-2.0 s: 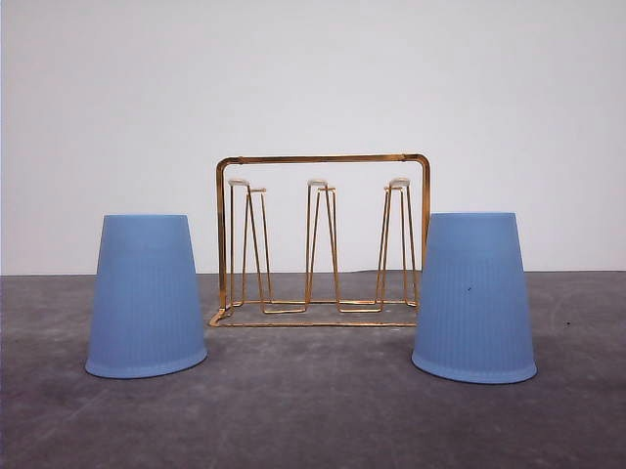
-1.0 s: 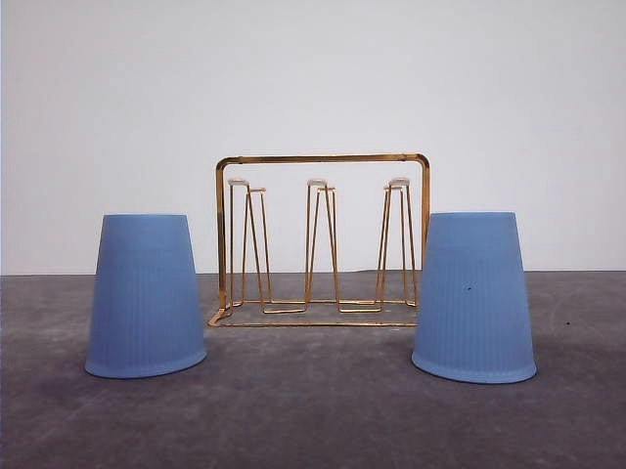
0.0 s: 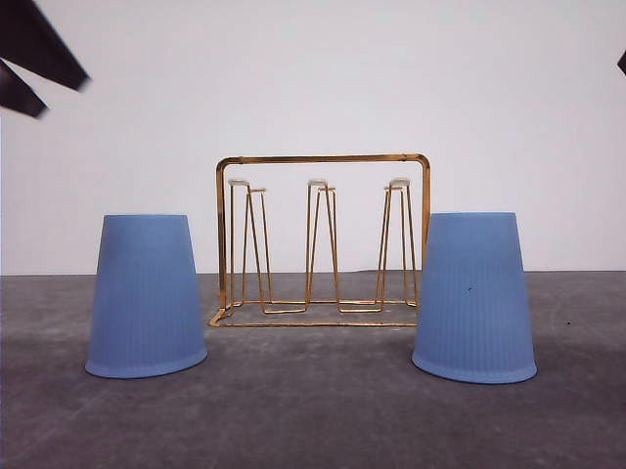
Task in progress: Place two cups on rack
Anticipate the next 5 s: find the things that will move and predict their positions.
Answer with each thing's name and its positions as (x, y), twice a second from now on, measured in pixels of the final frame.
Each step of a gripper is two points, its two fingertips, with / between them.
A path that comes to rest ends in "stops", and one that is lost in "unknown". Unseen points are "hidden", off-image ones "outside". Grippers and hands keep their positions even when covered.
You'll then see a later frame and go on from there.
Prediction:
blue ribbed cup: (146, 297) (146, 297) (151, 276) (171, 192) (202, 72) (227, 195) (234, 233) stops
blue ribbed cup: (474, 299) (474, 299) (474, 299) (474, 299) (474, 299) (474, 299) (474, 299) (474, 299) (474, 299) (472, 301) (457, 186)
robot's left gripper: (46, 107)/(74, 86) (147, 198)/(187, 188) (163, 286)/(184, 285) (182, 170)/(201, 162) (203, 65)/(224, 57) (231, 192)/(256, 187) (215, 222)/(258, 212) (154, 190)/(194, 167) (16, 225)/(67, 198) outside/(36, 117) outside/(32, 122)
robot's right gripper: (622, 70)/outside (619, 67)/outside (619, 67)/outside (619, 67)/outside (618, 65)/outside (618, 65)/outside (618, 65)/outside (591, 76)/outside (495, 183)/(541, 202) (430, 280)/(470, 293) (452, 209)/(483, 222)

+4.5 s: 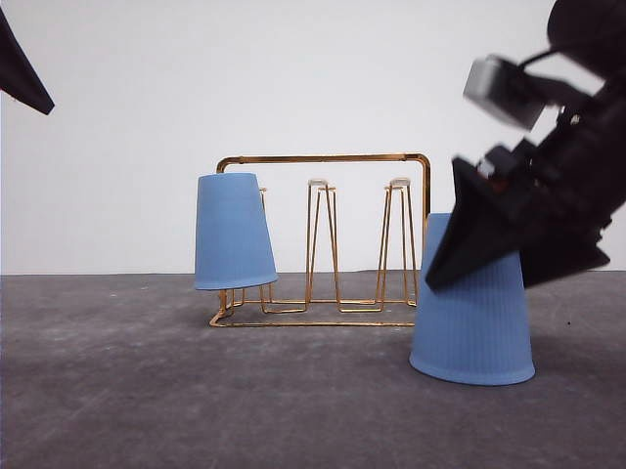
blue ribbed cup: (472, 301) (456, 178) (440, 64) (424, 135) (407, 207) (401, 231) stops
robot's left gripper: outside/(36, 117) outside/(32, 122) outside/(32, 122) outside/(32, 122) outside/(33, 121) outside/(31, 123) outside/(27, 128) (8, 138)/(8, 138) (11, 134)/(11, 134) outside outside
robot's right gripper: (430, 280)/(470, 293) (452, 209)/(483, 222) (409, 53)/(438, 67) (375, 168)/(402, 175) (360, 222)/(411, 232) (442, 127)/(492, 146) (496, 114)/(547, 139) (537, 157)/(540, 159) (533, 150)/(536, 152) stops

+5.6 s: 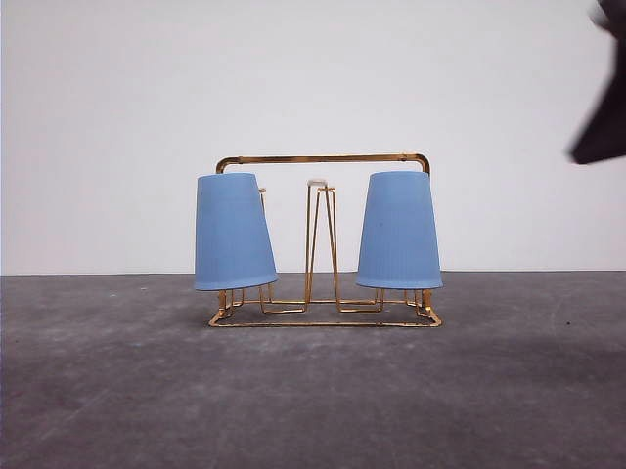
robot's right gripper: (560, 157)/(564, 158) outside outside stops

